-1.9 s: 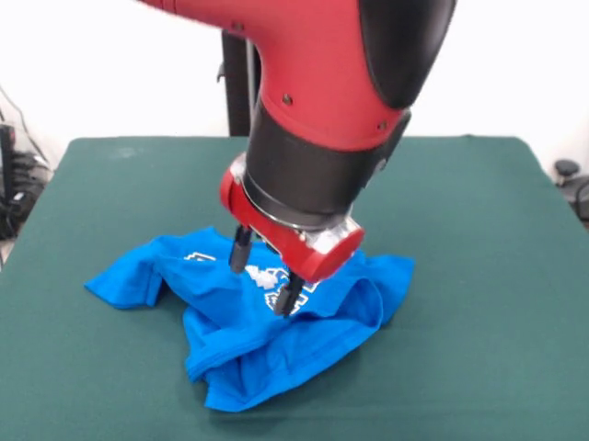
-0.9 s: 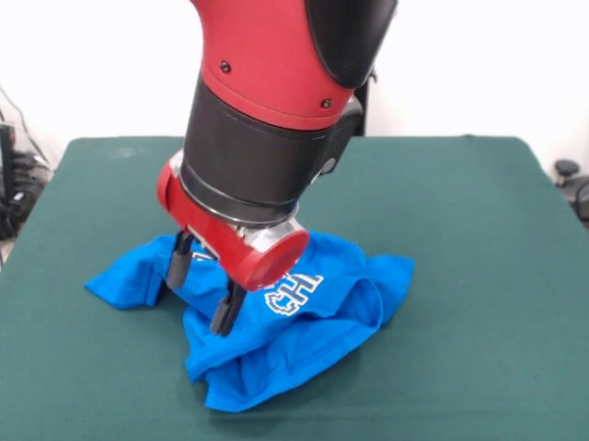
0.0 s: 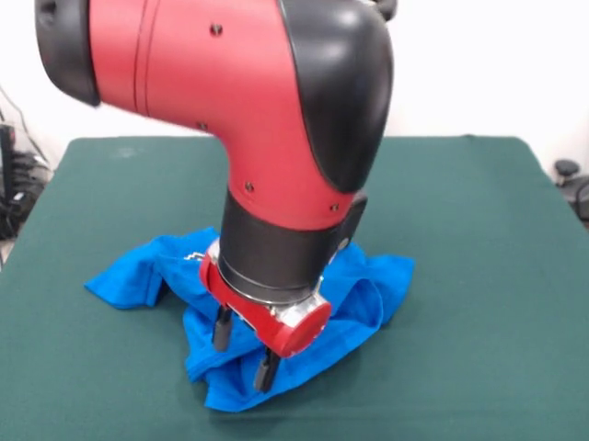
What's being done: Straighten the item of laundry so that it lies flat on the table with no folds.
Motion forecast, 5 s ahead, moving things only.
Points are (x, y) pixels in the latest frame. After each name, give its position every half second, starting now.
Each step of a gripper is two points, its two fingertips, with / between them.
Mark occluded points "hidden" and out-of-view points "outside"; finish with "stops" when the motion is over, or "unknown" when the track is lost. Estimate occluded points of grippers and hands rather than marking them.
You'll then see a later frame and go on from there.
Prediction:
blue printed T-shirt: (262, 302) (262, 302) (261, 302) (261, 302) (263, 301) (261, 301) (251, 312) (228, 330) (222, 335) (217, 340) (212, 348)
gripper: (252, 388)/(222, 356) (244, 375)/(217, 345) (214, 364)/(188, 333) (209, 344)/(198, 331) (218, 337)/(218, 337) (204, 330)/(204, 330) (159, 297)/(159, 297) (141, 276)/(141, 276) (127, 308)/(127, 308) (112, 354)/(112, 354) (102, 403)/(102, 403)

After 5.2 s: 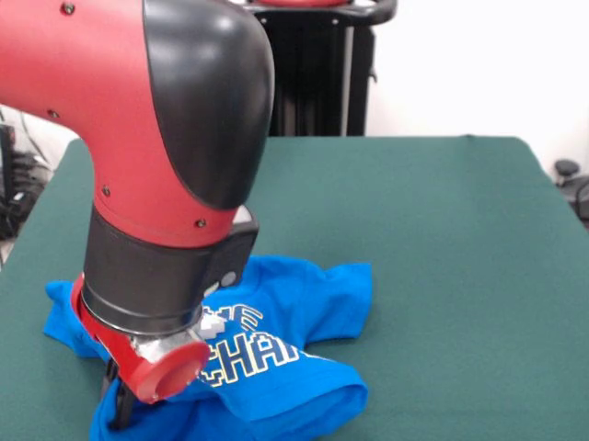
blue printed T-shirt: (211, 351) (209, 355) (208, 357) (206, 362) (200, 373) (190, 399) stops
gripper: (107, 420)/(107, 420) outside outside outside/(104, 434) (128, 405)/(103, 360) (167, 320)/(137, 277) (191, 295)/(158, 256) (195, 317)/(163, 280) (217, 325)/(189, 291) (253, 303)/(228, 273) (255, 323)/(230, 295)

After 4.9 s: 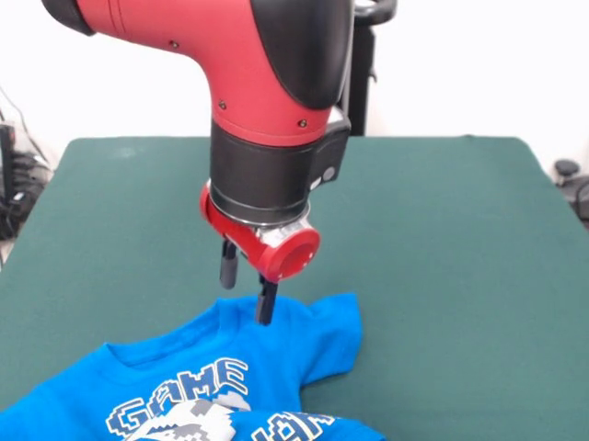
blue printed T-shirt: (190, 401) (190, 401) (190, 401) (190, 401) (190, 401) (190, 401) (190, 400) (190, 399) (190, 398) (232, 372) (359, 321)
gripper: (256, 315)/(231, 287) (249, 349)/(222, 321) (257, 345)/(231, 318) (273, 338)/(246, 311) (302, 308)/(275, 282) (298, 302)/(272, 275) (275, 313)/(252, 285) (268, 326)/(259, 314) (264, 321)/(264, 321) (317, 267)/(317, 267) (454, 187)/(454, 187)

